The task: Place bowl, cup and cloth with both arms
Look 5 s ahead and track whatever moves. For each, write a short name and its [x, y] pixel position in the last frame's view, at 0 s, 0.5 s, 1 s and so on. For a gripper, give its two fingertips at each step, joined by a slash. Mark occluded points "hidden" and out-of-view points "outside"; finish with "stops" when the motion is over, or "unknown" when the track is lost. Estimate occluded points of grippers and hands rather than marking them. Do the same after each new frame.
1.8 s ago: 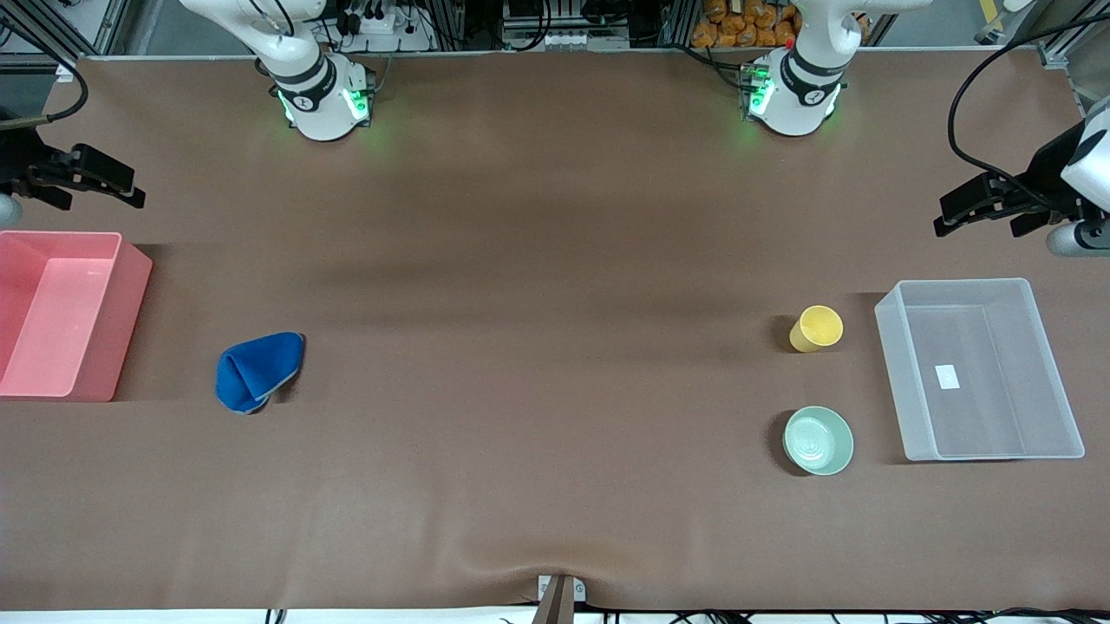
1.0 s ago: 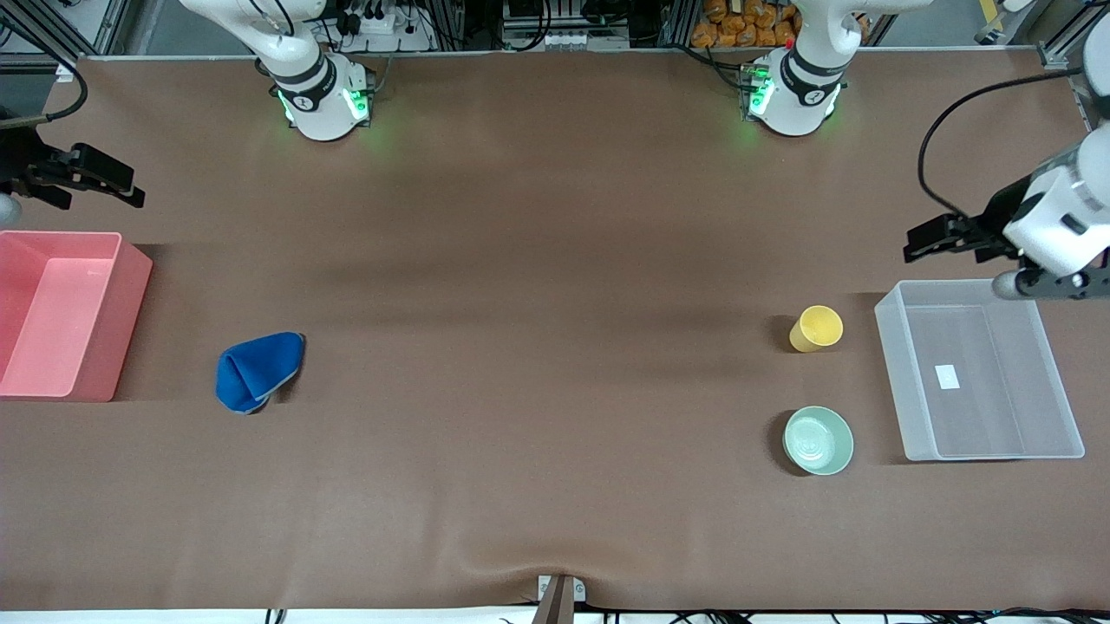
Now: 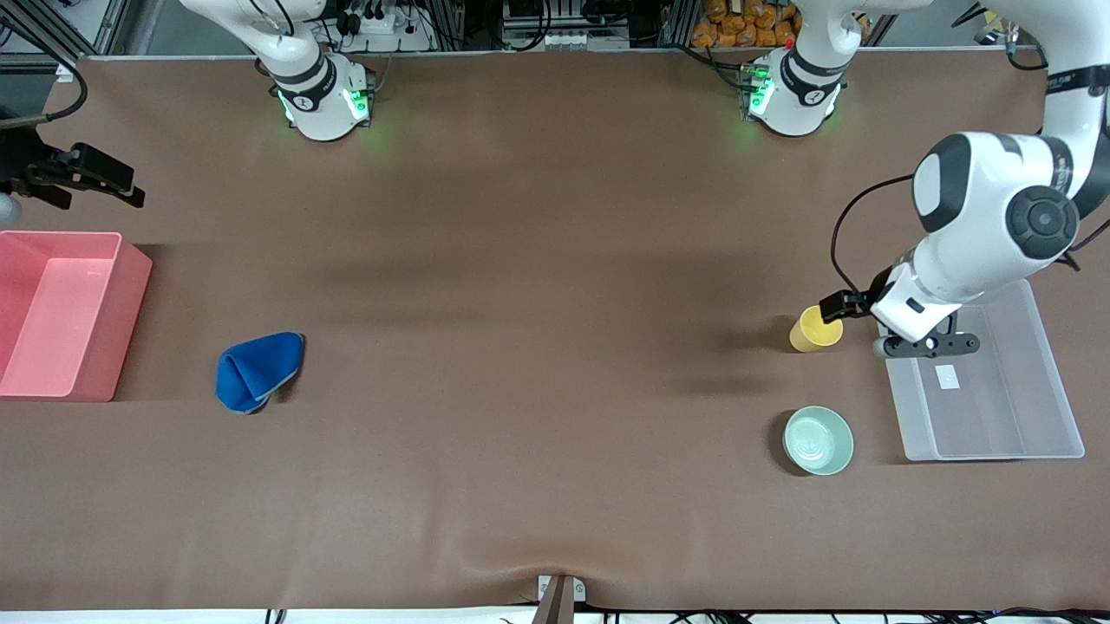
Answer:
yellow cup: [815, 329] [815, 329] [816, 330] [821, 335] [826, 340] [916, 334] [991, 340] [994, 373] [979, 394] [960, 409] [953, 413]
blue cloth: [258, 371] [258, 371] [258, 371] [258, 371] [258, 371] [258, 371] [258, 371] [258, 371] [258, 371] [258, 372] [239, 387]
robot's left gripper: [827, 319]/[879, 317] [812, 332]/[861, 331] [818, 330]/[863, 329] [824, 332]/[843, 332] [846, 339]/[847, 339] [934, 335]/[936, 335] [1028, 339]/[1030, 339] [1018, 378]/[1020, 378] [1001, 396]/[1002, 396] [977, 415]/[979, 415] [965, 417]/[994, 420]
robot's right gripper: [71, 202]/[139, 200] [71, 202]/[139, 200] [36, 224]/[101, 226] [93, 293]/[147, 297] [130, 365]/[177, 371] [145, 367]/[184, 375] [178, 369]/[196, 386] [211, 363]/[220, 382] [224, 355]/[233, 375] [234, 366]/[236, 372] [226, 375]/[226, 376]

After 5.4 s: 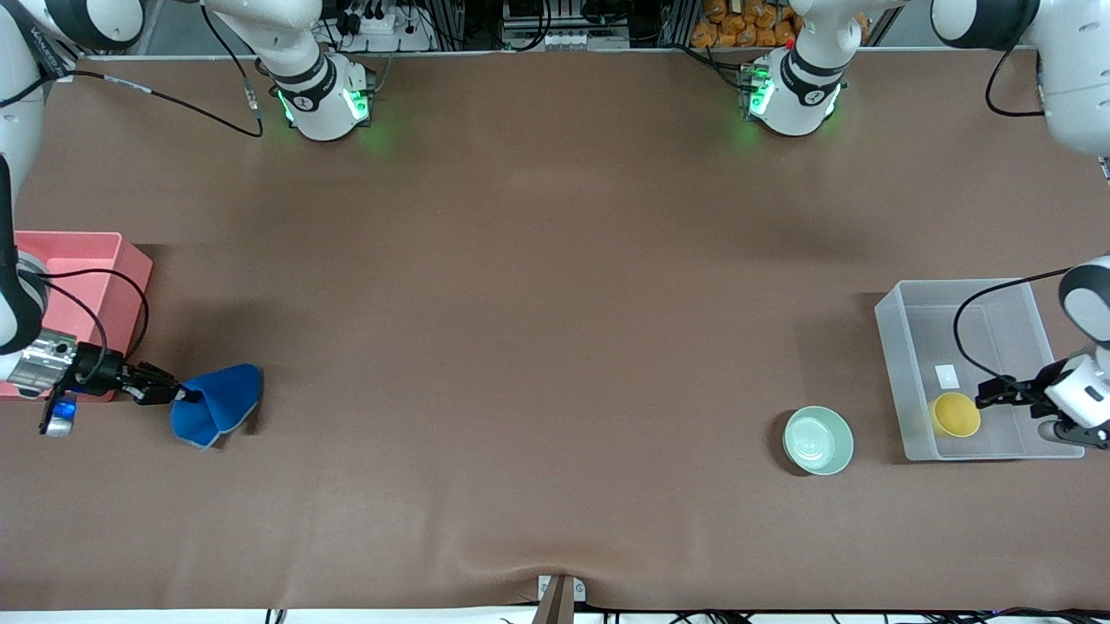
pale green bowl: [817, 440] [817, 440] [817, 440] [817, 440] [817, 440] [817, 440] [827, 441] [849, 432] [909, 390] [969, 348] [980, 333]
blue cloth: [217, 404] [163, 400] [77, 374] [30, 338] [20, 333] [17, 342] [20, 346] [26, 346] [40, 332] [54, 317] [66, 300]
robot's left gripper: [981, 403]/[1030, 412] [968, 399]/[1019, 401] [910, 407]/[955, 405] [868, 428]/[909, 424] [844, 438]/[880, 433] [834, 442]/[862, 440] [847, 447]/[848, 447] [875, 433]/[876, 433] [957, 386]/[959, 386] [1023, 337]/[1024, 337] [1009, 336]/[1010, 336]
robot's right gripper: [198, 396]/[198, 397] [152, 395]/[153, 395] [38, 368]/[39, 368] outside outside outside outside outside outside [33, 301]/[34, 301] [49, 277]/[52, 276]

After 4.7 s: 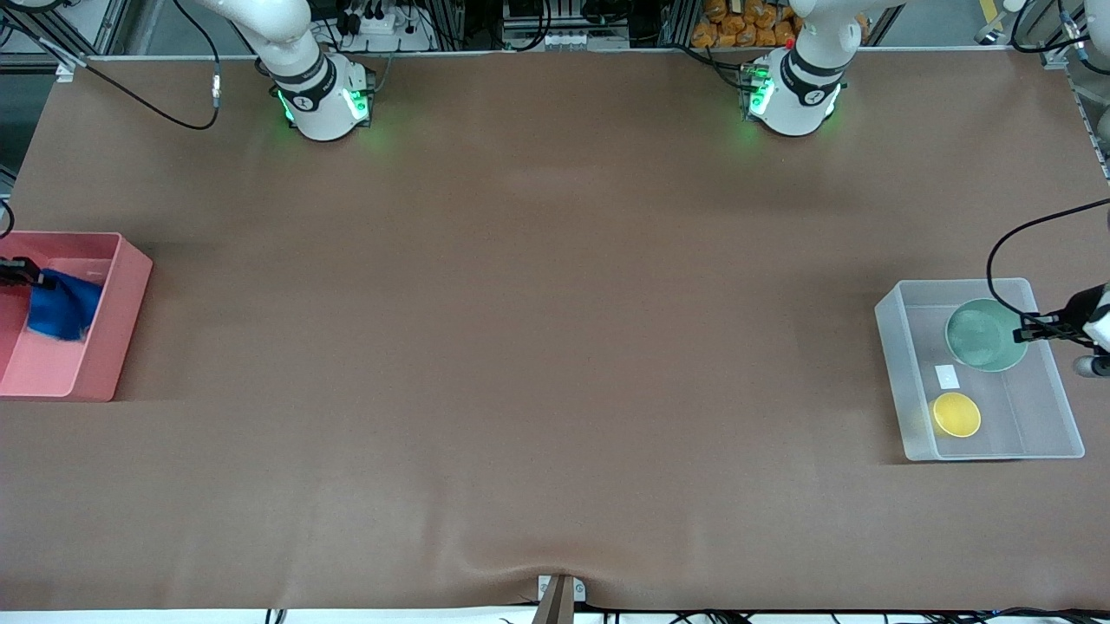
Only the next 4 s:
pale green bowl: [985, 336] [971, 331] [948, 330] stops
robot's left gripper: [1016, 338]/[1018, 338] [1003, 333]/[1004, 333] [975, 333]/[977, 333] [972, 341]/[1001, 345] [1002, 346]/[1059, 357] [981, 356]/[1039, 359] [918, 362]/[974, 353] [926, 279]/[988, 273] [931, 250]/[993, 243]
robot's right gripper: [50, 283]/[51, 283] [40, 286]/[56, 283] outside/[23, 297] outside/[1, 296] outside/[24, 260] [43, 210]/[105, 220] [28, 217]/[95, 210] [49, 215]/[115, 214] [41, 216]/[108, 216]

